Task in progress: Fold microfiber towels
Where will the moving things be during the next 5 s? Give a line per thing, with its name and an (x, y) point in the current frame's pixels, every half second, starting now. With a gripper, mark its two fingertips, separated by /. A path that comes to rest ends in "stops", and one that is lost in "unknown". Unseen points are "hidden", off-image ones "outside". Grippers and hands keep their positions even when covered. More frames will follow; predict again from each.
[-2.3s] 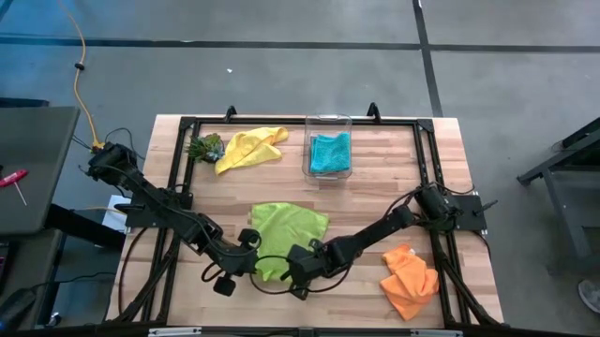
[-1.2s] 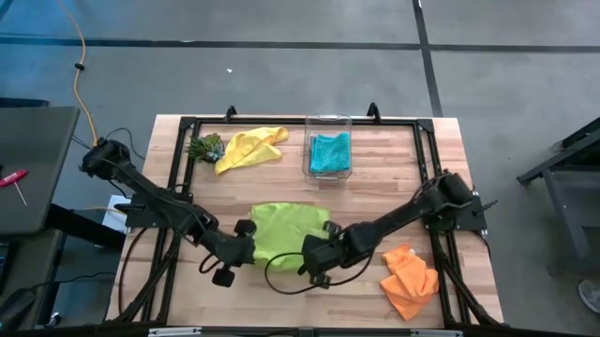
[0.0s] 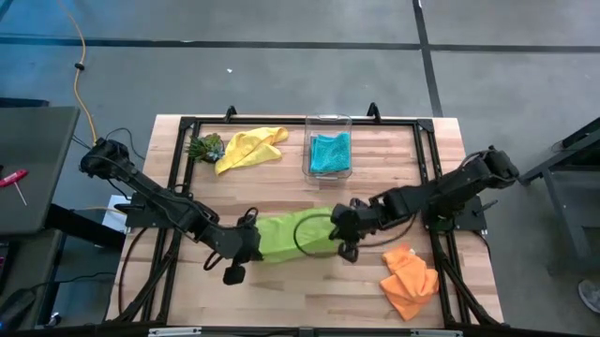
robot's left gripper: (263, 259)/(263, 259) (257, 239)/(257, 239) (258, 230)/(258, 230) (256, 229)/(256, 229) (258, 222)/(258, 222) (255, 219)/(255, 222) (251, 210)/(253, 219) (255, 210)/(257, 220) stops
robot's right gripper: (336, 236)/(336, 236) (329, 223)/(329, 223) (327, 209)/(327, 209) (326, 211)/(326, 211) (329, 207)/(329, 207) (329, 209)/(332, 205) (330, 210)/(335, 201) (313, 206)/(319, 200) (315, 196)/(323, 192) (311, 199)/(320, 195) (312, 200)/(319, 196)

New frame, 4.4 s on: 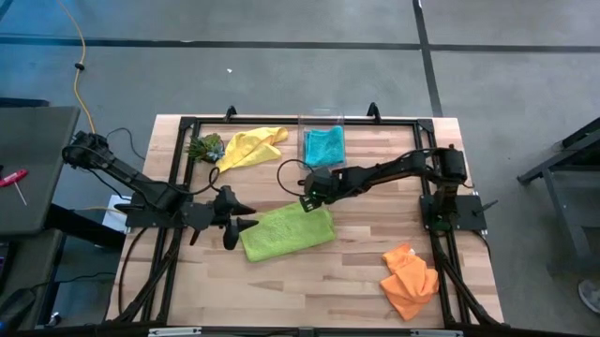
green microfiber towel: (287, 230) (287, 230) (287, 230) (287, 230) (289, 233) (294, 234) stops
robot's left gripper: (256, 212)/(258, 222) (256, 213)/(258, 223) (256, 213)/(258, 223) (256, 213)/(258, 223) (256, 213)/(258, 223) (255, 213)/(257, 223) (253, 213)/(255, 223) (253, 213)/(256, 223) (253, 213)/(255, 224) (262, 204)/(265, 214) (268, 210)/(268, 218)
robot's right gripper: (312, 201)/(320, 197) (311, 200)/(320, 196) (315, 197)/(316, 196) (316, 198)/(316, 198) (322, 209)/(322, 209) (332, 221)/(332, 221) (342, 233)/(342, 233) (341, 231)/(341, 231) (337, 220)/(337, 220) stops

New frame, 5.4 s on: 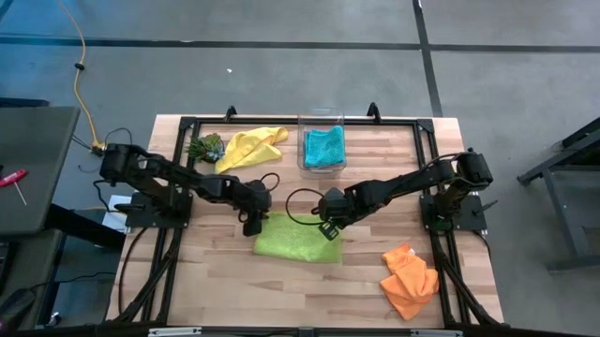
robot's left gripper: (268, 213)/(268, 217) (268, 215)/(268, 215) (262, 215)/(262, 215) (260, 215)/(260, 215) (260, 212)/(261, 215) (255, 203)/(257, 211) (258, 203)/(260, 212) (248, 184)/(249, 193) (245, 193)/(245, 201) stops
robot's right gripper: (336, 221)/(336, 221) (336, 221)/(336, 221) (335, 216)/(335, 216) (341, 212)/(341, 212) (341, 212)/(341, 212) (340, 212)/(340, 212) (337, 211)/(343, 206) (343, 199)/(353, 189) (350, 231)/(361, 229) (334, 236)/(346, 235) (331, 235)/(342, 237)

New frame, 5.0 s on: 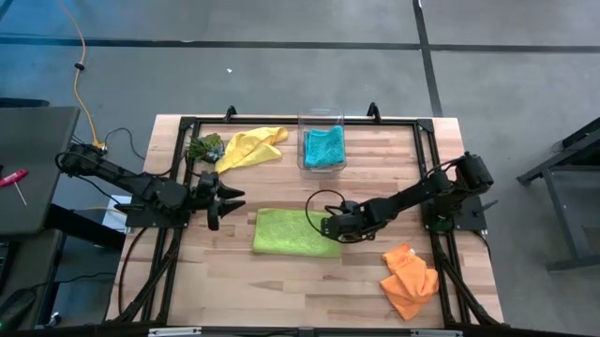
green microfiber towel: (297, 233) (299, 233) (307, 232) (340, 224) (344, 223) (333, 221) (327, 221) stops
robot's left gripper: (245, 194)/(245, 203) (244, 195)/(245, 203) (244, 195)/(245, 203) (245, 194)/(245, 202) (244, 191)/(245, 199) (244, 191)/(245, 199) (244, 191)/(245, 199) (244, 191)/(245, 199) (244, 191)/(245, 199) (265, 201)/(268, 210) (310, 212)/(315, 218)
robot's right gripper: (331, 235)/(342, 237) (330, 236)/(336, 237) (344, 232)/(344, 232) (375, 223)/(375, 223) (367, 219)/(367, 219) (339, 220)/(339, 220) (331, 221)/(331, 221) (318, 214)/(324, 216) (313, 204)/(321, 206) (335, 206)/(344, 205) (355, 210)/(366, 207)

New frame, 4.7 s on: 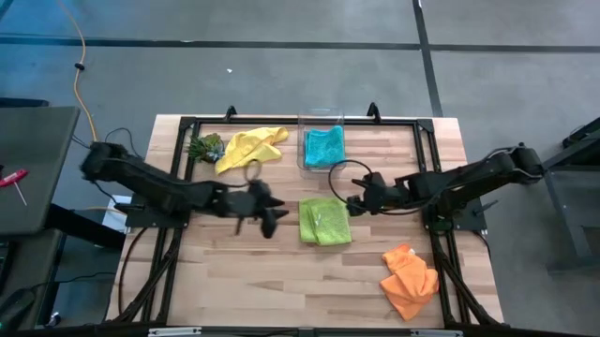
robot's left gripper: (284, 204)/(288, 212) (313, 216)/(319, 219) (311, 220)/(318, 222) (306, 213)/(315, 214) (311, 222)/(319, 222) (309, 222)/(318, 222) (315, 217)/(323, 216) (319, 218)/(323, 218) (324, 220)/(324, 220) (317, 213)/(317, 213) (316, 214)/(316, 214)
robot's right gripper: (346, 207)/(357, 205) (359, 209)/(370, 206) (361, 208)/(372, 204) (362, 205)/(373, 200) (363, 204)/(374, 199) (362, 202)/(374, 197) stops

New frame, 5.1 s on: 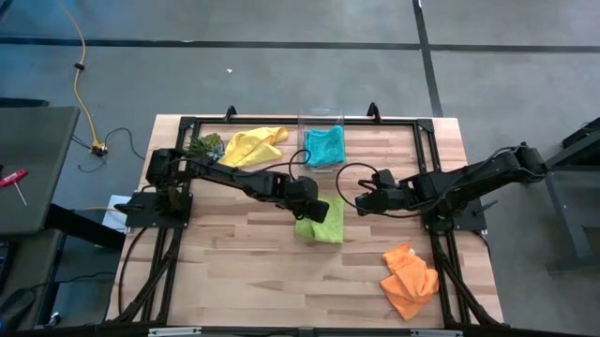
green microfiber towel: (320, 219) (313, 216) (311, 214) (309, 212) (309, 211) (307, 209) (307, 209) (307, 209) (308, 209) (309, 209) (313, 207)
robot's left gripper: (315, 212)/(315, 212) (305, 204)/(305, 204) (299, 193)/(299, 193) (302, 200)/(302, 200) (299, 197)/(302, 199) (274, 171)/(283, 179) (269, 183)/(274, 192) (264, 182)/(268, 192) stops
robot's right gripper: (358, 201)/(369, 198) (349, 208)/(360, 204) (343, 220)/(350, 214) (342, 218)/(350, 212) (342, 218)/(349, 212) (340, 216)/(348, 211) (327, 215)/(340, 215) (319, 213)/(332, 220) (313, 212)/(327, 219) (323, 214)/(327, 216) (327, 215)/(327, 215)

